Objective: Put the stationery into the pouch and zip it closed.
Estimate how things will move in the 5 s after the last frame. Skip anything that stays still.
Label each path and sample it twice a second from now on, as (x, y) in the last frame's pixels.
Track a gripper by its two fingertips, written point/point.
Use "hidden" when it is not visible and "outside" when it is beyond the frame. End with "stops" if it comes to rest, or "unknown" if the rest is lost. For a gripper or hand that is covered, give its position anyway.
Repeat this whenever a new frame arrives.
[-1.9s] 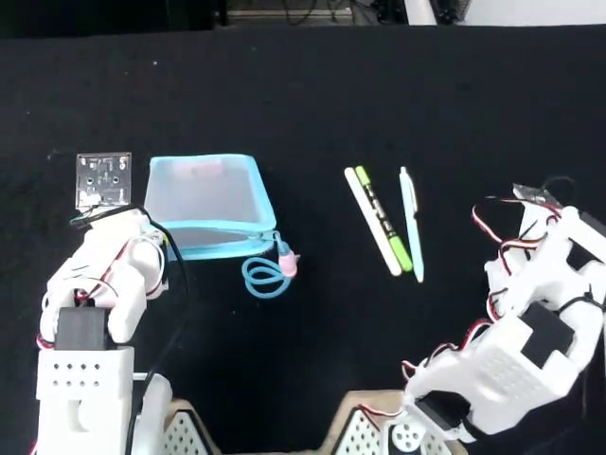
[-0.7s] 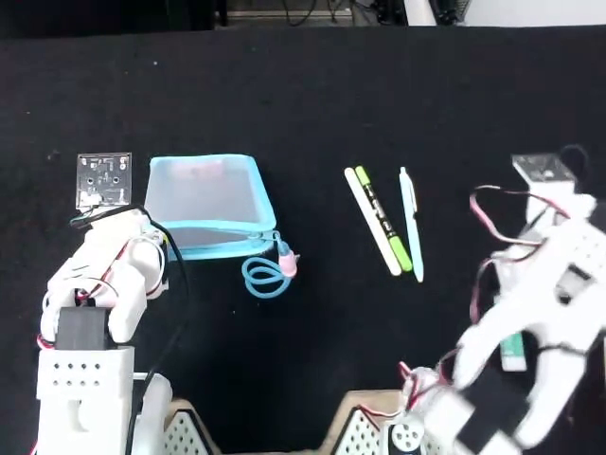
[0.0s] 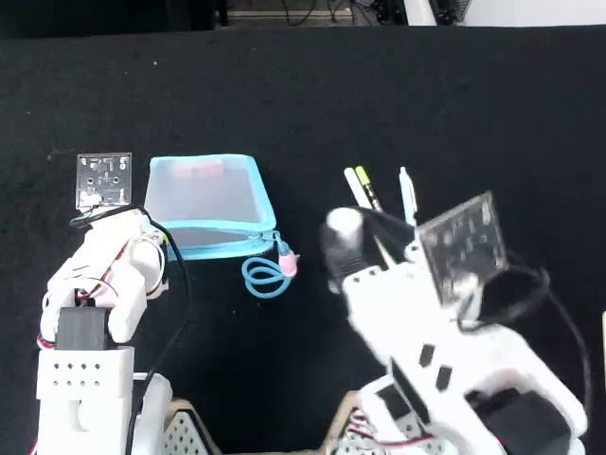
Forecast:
green and white glue stick: (341, 250) (232, 238) (214, 231) (215, 237) (193, 185) (191, 173) stops
right gripper: (325, 224)/(361, 210) (211, 236)/(233, 208) (192, 232)/(212, 207) (202, 246)/(219, 222) (239, 238)/(306, 185) (356, 191)/(377, 177) (377, 197)/(385, 193) (378, 202)/(386, 197) (384, 190)/(393, 185) (386, 187)/(399, 183) (390, 185)/(412, 185)

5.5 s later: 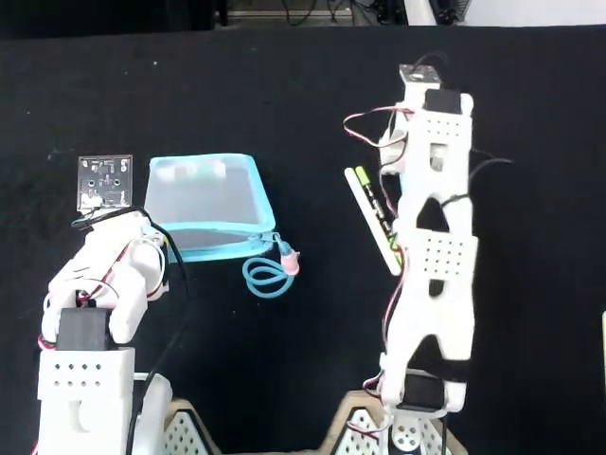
light blue pen: (410, 224) (407, 216) (422, 200) (388, 209) (337, 228) (259, 239) (240, 231) (214, 229) (205, 212) (208, 196) (208, 196)
right gripper: (394, 184)/(424, 186) (402, 177)/(419, 179) (429, 157)/(445, 161) (397, 173)/(412, 172) (344, 209)/(360, 196) (256, 219)/(270, 203) (240, 220)/(254, 206) (219, 262)/(229, 249) (208, 286)/(220, 255) (259, 256)/(275, 221) (356, 193)/(375, 186)

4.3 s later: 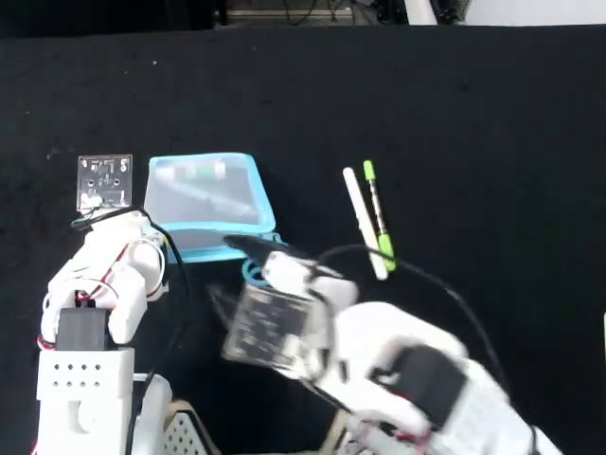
white pen: (365, 224) (365, 224) (365, 224) (365, 224) (365, 224) (372, 220) (408, 219) (450, 237) (455, 245) hidden hidden
right gripper: (209, 286)/(224, 238) (333, 210)/(351, 195) (350, 190)/(372, 184) (347, 188)/(368, 184) (347, 189)/(364, 186) (354, 186)/(369, 183) (394, 182)/(408, 182) (437, 200)/(452, 204) (439, 201)/(458, 205) (439, 198)/(458, 202) (450, 190)/(466, 194)

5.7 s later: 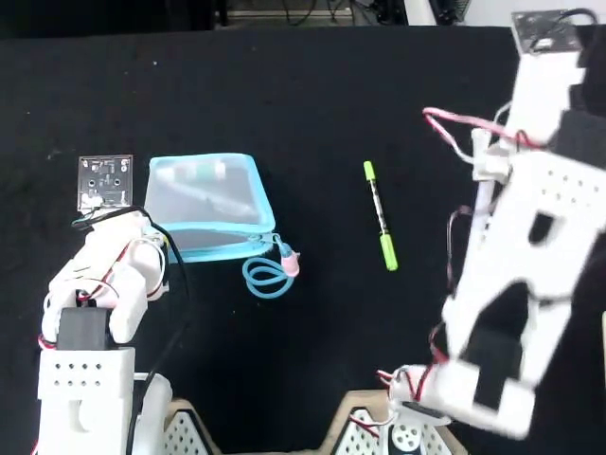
white pen: (479, 217) (401, 232) (309, 239) (248, 242) (223, 235) (214, 226) (210, 222) (208, 220) stops
right gripper: (479, 169)/(497, 173) (394, 191)/(418, 183) (310, 245)/(327, 225) (246, 248)/(259, 230) (229, 260)/(241, 244) (233, 263)/(254, 227) (325, 218)/(357, 192) (362, 189)/(398, 177) (362, 182)/(396, 176) (363, 181)/(391, 177) (366, 180)/(386, 178)

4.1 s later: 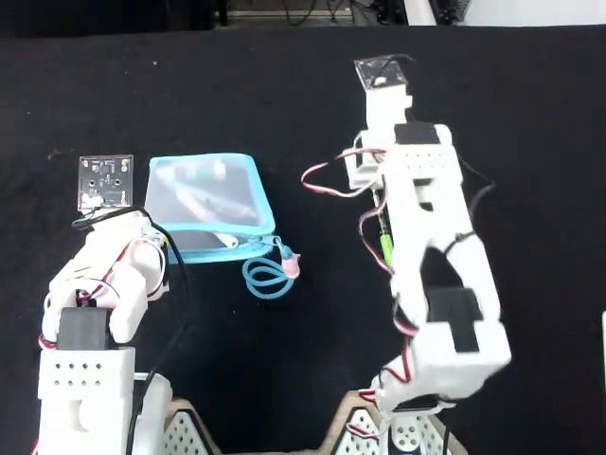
green and black marker: (380, 216) (380, 216) (380, 216) (383, 214) (391, 207) (402, 208) (382, 237) (326, 237) (276, 228) (234, 232) (212, 225)
right gripper: (362, 181)/(395, 176) (364, 181)/(390, 177) (366, 180)/(385, 178) (370, 175)/(385, 174) (379, 162)/(393, 162) (390, 157)/(406, 156) (369, 178)/(387, 175) (317, 191)/(337, 183) (278, 210)/(295, 196) (227, 229)/(240, 215) (224, 239)/(241, 222)

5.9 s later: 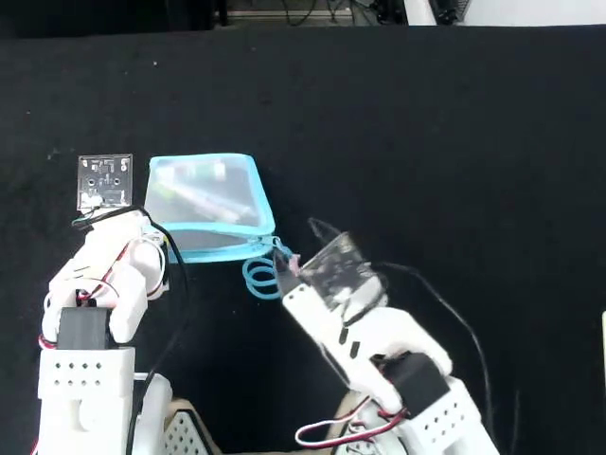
translucent blue zipper pouch: (208, 208) (201, 209) (201, 209) (201, 208) (198, 203) (196, 200) (200, 207) (206, 210) (212, 213) (201, 215) (184, 215)
green and white glue stick: (191, 172) (189, 173) (188, 173) (192, 173) (194, 171) (191, 169) (199, 174) (207, 176) (215, 178) (202, 181) (180, 186)
light blue pen: (208, 196) (202, 198) (202, 198) (203, 198) (201, 195) (199, 192) (204, 198) (211, 202) (217, 205) (206, 206) (187, 208)
white pen: (205, 209) (200, 209) (199, 209) (200, 208) (197, 203) (195, 200) (200, 205) (206, 208) (212, 210) (201, 212) (183, 214)
green and black marker: (196, 202) (190, 203) (190, 204) (191, 204) (190, 202) (189, 200) (195, 204) (201, 207) (208, 209) (196, 211) (177, 212)
left gripper: (150, 228)/(156, 232) (140, 227)/(147, 231) (140, 227)/(146, 231) (139, 227)/(145, 231) (136, 227)/(142, 230) (134, 227)/(141, 230) (134, 227)/(141, 230) (140, 227)/(147, 231) (147, 227)/(153, 231) (135, 225)/(141, 228) (116, 221)/(123, 224)
right gripper: (276, 249)/(310, 219) (256, 260)/(285, 224) (259, 253)/(277, 229) (256, 248)/(264, 237) (234, 238)/(242, 226) (216, 228)/(223, 216) (201, 247)/(207, 236) (204, 256)/(209, 245) (204, 261)/(210, 251) (199, 263)/(205, 252) (196, 262)/(203, 250)

